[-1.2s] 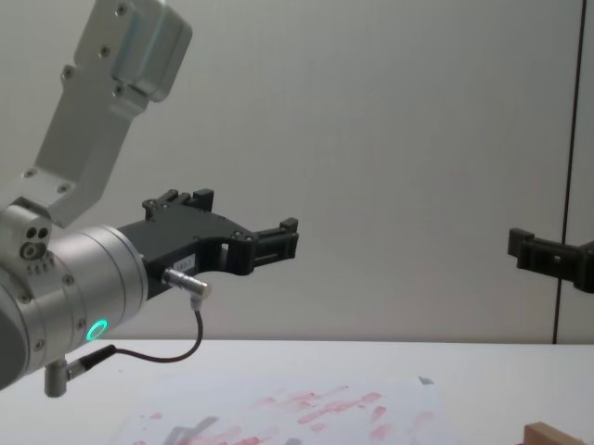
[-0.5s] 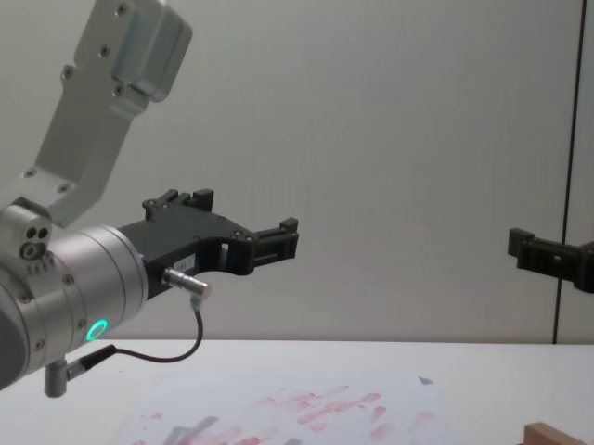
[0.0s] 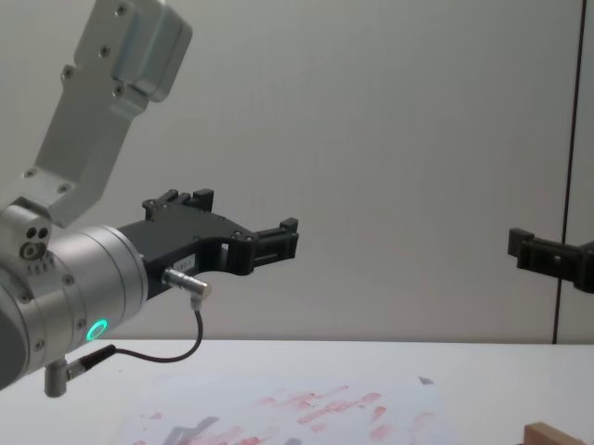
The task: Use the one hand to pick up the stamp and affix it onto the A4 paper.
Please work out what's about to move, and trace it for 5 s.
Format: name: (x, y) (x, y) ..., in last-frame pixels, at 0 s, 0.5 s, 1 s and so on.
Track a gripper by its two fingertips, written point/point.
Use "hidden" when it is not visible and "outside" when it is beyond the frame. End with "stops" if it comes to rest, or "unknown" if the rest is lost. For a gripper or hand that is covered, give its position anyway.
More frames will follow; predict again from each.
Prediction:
wooden stamp: (551, 439) (551, 439) (551, 439) (551, 439) (551, 439) (551, 439) (549, 439) (542, 430) (520, 413) (457, 409) (394, 405)
robot's right gripper: (510, 243)/(592, 228) (514, 246)/outside (573, 308)/outside (564, 388)/outside outside outside/(581, 441) outside outside (498, 404)/(515, 398) (410, 341)/(427, 336) (372, 416)/(388, 409)

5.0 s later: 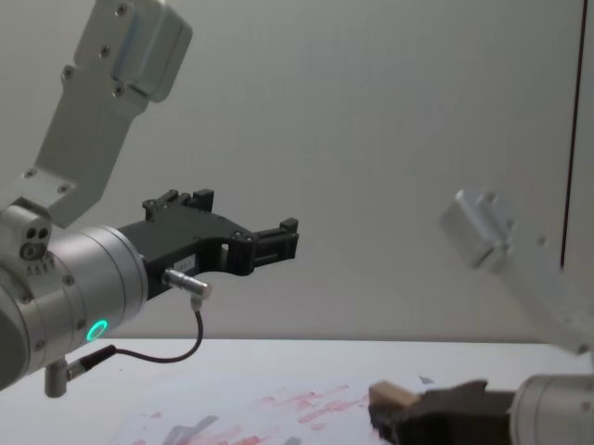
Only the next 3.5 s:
wooden stamp: (394, 405) (364, 432) (355, 409) (406, 323) (479, 340) (526, 384) (542, 417) (541, 436)
white paper with red smears: (289, 414) (276, 413) (262, 411) stops
robot's right gripper: (372, 416)/(388, 409) outside/(355, 443) (330, 422)/(347, 416) (383, 317)/(400, 314) (457, 350)/(474, 346) (506, 395)/(524, 389) (524, 429)/(541, 423) outside/(558, 432)

